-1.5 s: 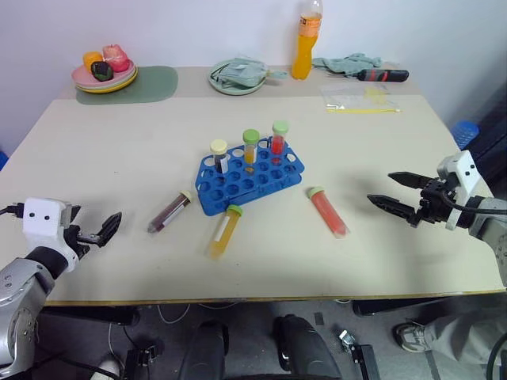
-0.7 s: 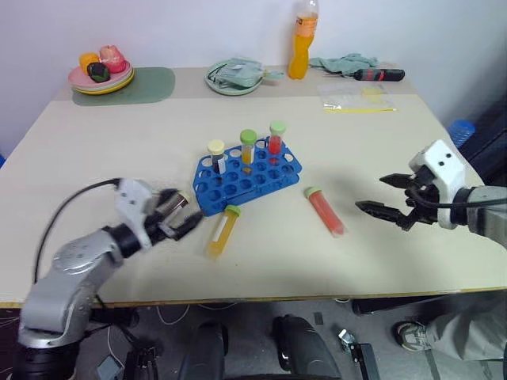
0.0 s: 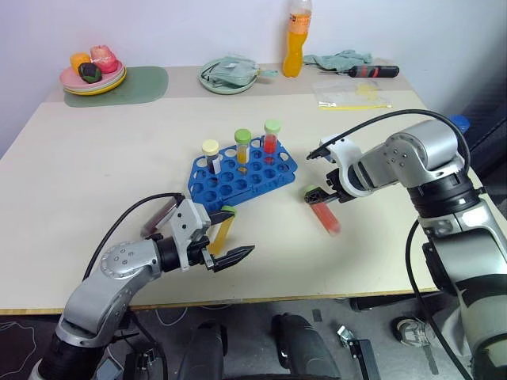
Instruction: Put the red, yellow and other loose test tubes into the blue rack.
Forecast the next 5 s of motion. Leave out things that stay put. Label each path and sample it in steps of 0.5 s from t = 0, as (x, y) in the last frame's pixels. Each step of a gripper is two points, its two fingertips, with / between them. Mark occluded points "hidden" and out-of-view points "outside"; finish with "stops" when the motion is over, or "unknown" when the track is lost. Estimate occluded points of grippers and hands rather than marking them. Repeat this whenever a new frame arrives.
red test tube with green cap: (326, 211) (309, 182) (292, 153) (281, 143) (282, 143) (286, 142) (284, 145) (282, 155) (282, 161) stops
left gripper: (235, 213)/(255, 246) (226, 203)/(247, 234) (216, 194)/(239, 221) (213, 188)/(236, 215) (213, 190)/(237, 217) (214, 191)/(238, 218) (214, 191)/(238, 218) (213, 195)/(236, 222) (191, 186)/(218, 210) (177, 199)/(204, 225) (194, 219)/(225, 238)
right gripper: (325, 190)/(306, 199) (312, 164)/(293, 171) (300, 138)/(280, 143) (290, 130)/(272, 133) (291, 131)/(273, 134) (295, 131)/(276, 134) (292, 135)/(275, 136) (292, 142)/(269, 147) (303, 127)/(276, 152) (290, 168)/(276, 205) (286, 182)/(275, 220)

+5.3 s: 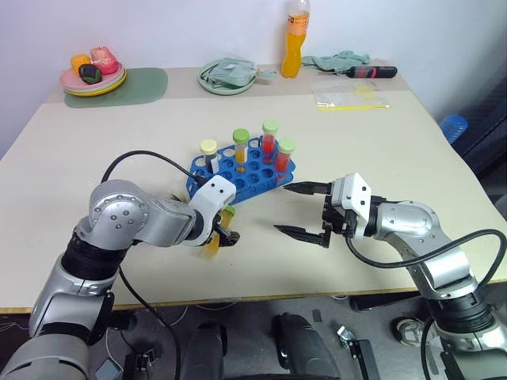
yellow test tube with green cap: (220, 232) (217, 232) (229, 182) (253, 148) (265, 152) (268, 156) (268, 156) (268, 155) (269, 156) (267, 162) (265, 170)
left gripper: (204, 226)/(239, 237) (210, 228)/(228, 234) (223, 181)/(236, 187) (246, 145)/(260, 152) (260, 146)/(274, 154) (261, 150)/(276, 158) (261, 150)/(276, 158) (261, 150)/(277, 158) (261, 151)/(278, 158) (260, 156)/(281, 165) (227, 151)/(257, 174)
right gripper: (283, 187)/(273, 226) (282, 188)/(273, 227) (294, 189)/(282, 224) (308, 188)/(292, 218) (318, 185)/(298, 211) (318, 185)/(297, 211) (317, 186)/(296, 211) (316, 186)/(296, 211) (314, 187)/(294, 213) (311, 188)/(291, 214) (309, 188)/(289, 215)

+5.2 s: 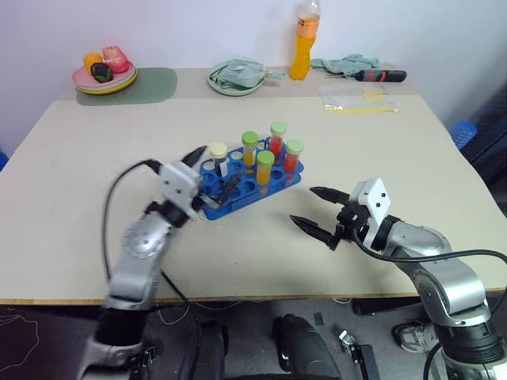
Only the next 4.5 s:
dark test tube with cream cap: hidden (170, 212) (165, 198) (152, 162) (246, 158) (238, 166) (238, 169) (239, 170) (236, 180) (234, 184)
left gripper: (207, 146)/(240, 176) (147, 181)/(173, 205) (155, 185)/(174, 198) (150, 159)/(162, 166) (238, 154)/(257, 162) (233, 160)/(249, 169) (233, 164)/(250, 172) (234, 166)/(250, 173) (197, 174)/(225, 191) (172, 187)/(202, 212)
right gripper: (309, 188)/(289, 215) (299, 187)/(281, 215) (300, 191)/(282, 219) (303, 193)/(283, 221) (299, 189)/(280, 218) (299, 192)/(280, 219) (299, 192)/(280, 219) (299, 191)/(280, 218) (328, 184)/(309, 212) (351, 183)/(332, 210)

